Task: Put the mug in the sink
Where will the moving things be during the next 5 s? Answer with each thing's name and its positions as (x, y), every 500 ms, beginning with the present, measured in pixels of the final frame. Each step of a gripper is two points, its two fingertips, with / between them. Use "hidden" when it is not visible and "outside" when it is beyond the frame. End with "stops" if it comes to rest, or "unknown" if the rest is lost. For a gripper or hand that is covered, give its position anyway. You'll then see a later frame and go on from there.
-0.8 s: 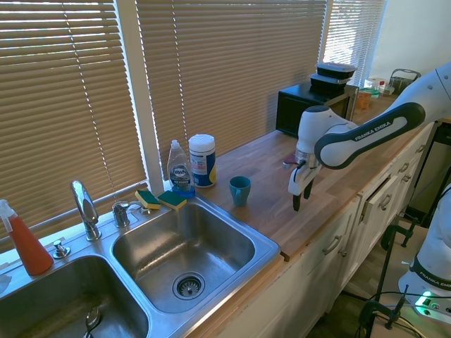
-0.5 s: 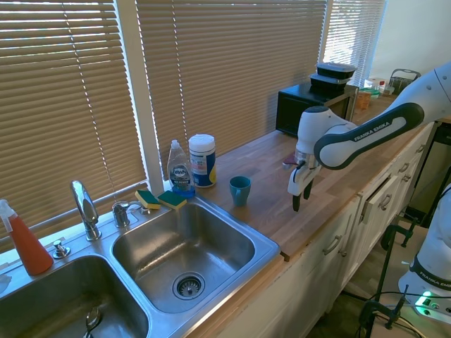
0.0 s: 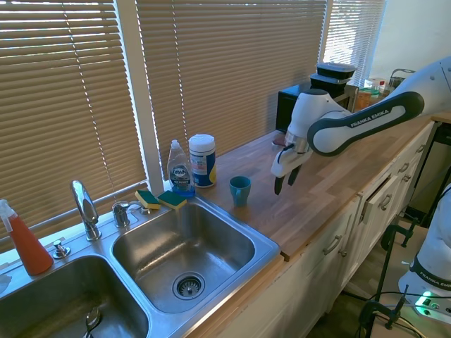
teal mug: (240, 191) (240, 191) (240, 191) (240, 191) (240, 191) (240, 191) (237, 190) (224, 186) (208, 206) (191, 231) (175, 257)
gripper: (291, 187)/(279, 196) (268, 178)/(253, 184) (258, 176)/(241, 181) (254, 186)/(237, 191) (254, 193)/(237, 199) (250, 195)/(241, 198) (245, 195)/(244, 196) (231, 189)/(231, 189) (208, 202)/(208, 202) (186, 238)/(186, 238) (179, 259)/(178, 260)

